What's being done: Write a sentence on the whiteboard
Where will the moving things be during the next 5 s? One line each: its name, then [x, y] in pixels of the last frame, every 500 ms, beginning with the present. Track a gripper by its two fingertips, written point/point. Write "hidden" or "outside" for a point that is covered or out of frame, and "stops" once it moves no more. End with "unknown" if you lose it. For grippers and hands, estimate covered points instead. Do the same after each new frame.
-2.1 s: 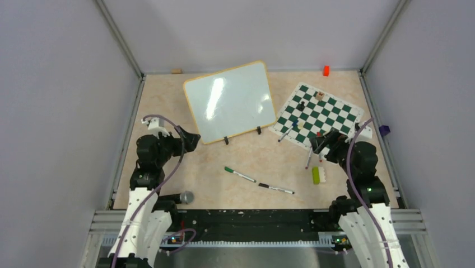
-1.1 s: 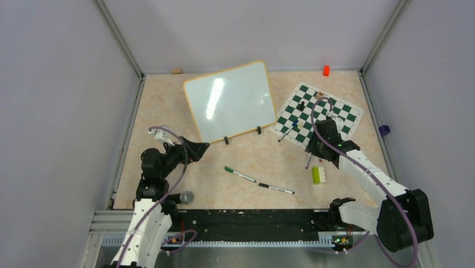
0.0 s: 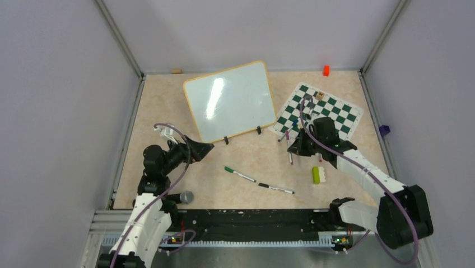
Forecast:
magenta marker with white barrel: [289, 148] [274, 154] [268, 158] [264, 160] [262, 159] [261, 146] [260, 137] [260, 135] [260, 134] [265, 143] [287, 152]
magenta marker cap: [287, 136] [268, 141] [260, 146] [257, 149] [256, 148] [249, 136] [247, 128] [247, 127] [247, 126] [233, 128] [223, 135]
robot's left gripper: [203, 146]/[213, 145] [241, 144]/[250, 143] [251, 140]/[260, 138] [255, 145]/[260, 144] [258, 145]/[259, 145] [247, 129]/[247, 129] [245, 122]/[245, 122] [247, 122]/[247, 122] [247, 121]/[247, 121] [215, 113]/[215, 112] [232, 137]/[232, 137]
robot's right gripper: [289, 150]/[290, 150] [273, 157]/[273, 157] [268, 162]/[268, 162] [263, 161]/[263, 160] [260, 163]/[263, 160] [262, 143]/[265, 141] [260, 135]/[261, 135] [257, 134]/[258, 134] [256, 131]/[256, 131] [268, 146]/[268, 146] [287, 148]/[288, 148]

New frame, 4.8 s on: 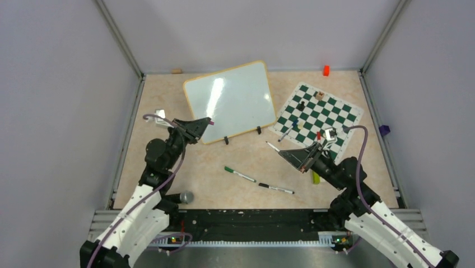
magenta marker with white barrel: [280, 152] [303, 153] hidden hidden hidden [311, 154] [301, 143] [293, 137] [276, 123] [267, 103] [260, 100]
magenta marker cap: [211, 123] [249, 158] [257, 165] [261, 165] stops
robot's left gripper: [209, 119]/[210, 119] [248, 154]/[250, 154] [255, 162]/[256, 162] [258, 159]/[260, 159] [248, 159]/[262, 162] [246, 160]/[258, 164] [217, 137]/[232, 140] [197, 130]/[210, 126] [189, 124]/[204, 118] [179, 118]/[194, 111] [182, 117]/[192, 112]
robot's right gripper: [280, 151]/[280, 151] [299, 151]/[300, 151] [313, 160]/[314, 160] [313, 163]/[315, 163] [314, 163]/[316, 163] [307, 151]/[309, 151] [297, 139]/[298, 139] [291, 137]/[292, 136] [275, 123]/[277, 123] [264, 102]/[265, 102] [256, 98]/[258, 98]

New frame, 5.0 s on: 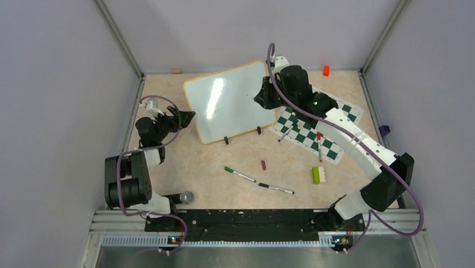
yellow-framed whiteboard: [232, 102] [232, 102] [232, 102] [238, 108] [246, 115] [251, 124] [256, 128] stops
magenta marker with white barrel: [260, 100] [260, 99] [289, 84] [298, 80] [299, 82] [303, 89] [307, 97] [308, 102] [308, 105] stops
robot's left gripper: [183, 116]/[194, 112] [194, 108]/[198, 107] [200, 109]/[200, 109] [201, 108]/[201, 108] [214, 123]/[214, 123] [219, 134]/[219, 134] [224, 138]/[224, 138] [224, 139]/[225, 139] [225, 140]/[226, 142] [223, 140]/[228, 147] [219, 140]/[226, 150]
robot's right gripper: [256, 98]/[257, 98] [255, 100]/[256, 99] [293, 81]/[294, 81] [289, 85]/[290, 85] [296, 81]/[297, 81] [300, 87]/[301, 87] [304, 94]/[305, 94] [307, 100]/[308, 100] [308, 103]/[309, 104] stops

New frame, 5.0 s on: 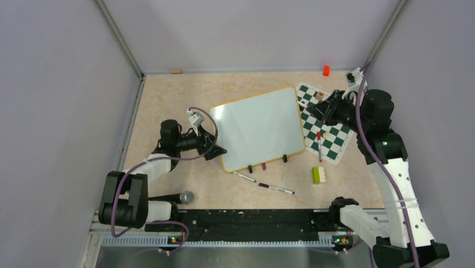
magenta marker with white barrel: [309, 108] [312, 112] [311, 119] [309, 119] [309, 116] [312, 121] [315, 130] [313, 128] [311, 126] [309, 123] [307, 120]
robot's left gripper: [219, 140]/[226, 150] [218, 141]/[225, 151] [217, 142]/[225, 150] [220, 143]/[227, 149] [221, 142]/[228, 148] [223, 147]/[229, 150] [224, 143]/[229, 149] [226, 145]/[229, 151] stops
robot's right gripper: [309, 107]/[310, 107] [311, 113]/[312, 113] [310, 119]/[311, 119] [308, 118]/[310, 118] [308, 115]/[309, 115] [309, 115]/[310, 115] [313, 128]/[314, 128] [312, 128]/[313, 128] [309, 125]/[310, 125] [307, 121]/[308, 121] [305, 119]/[306, 119]

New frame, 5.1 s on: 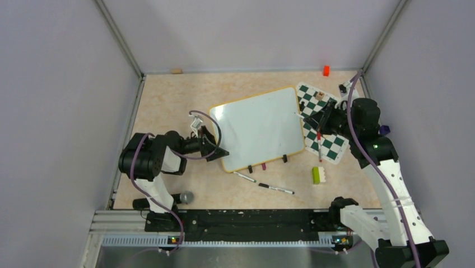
magenta marker with white barrel: [307, 119] [307, 119] [287, 121] [244, 119] hidden hidden hidden hidden hidden hidden hidden
robot's right gripper: [305, 119]/[306, 119] [306, 119]/[307, 119] [287, 120]/[289, 120] [242, 119]/[243, 118] [224, 113]/[225, 112] [221, 114]/[222, 113] [217, 115]/[219, 114] [217, 115]/[218, 115] [217, 119]/[218, 118] [219, 125]/[221, 124] [223, 125]/[224, 125]

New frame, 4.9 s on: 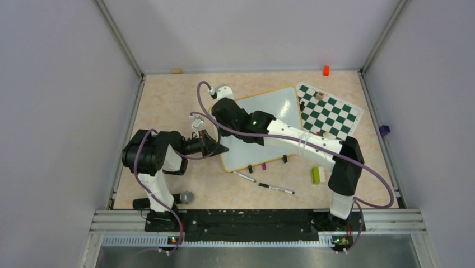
robot's right gripper: [222, 125]/[223, 124] [224, 124]/[225, 124] [226, 119]/[227, 118] [226, 120]/[228, 119] [228, 118]/[229, 117] [227, 118]/[229, 117] [227, 122]/[228, 121] [231, 122]/[232, 121] stops

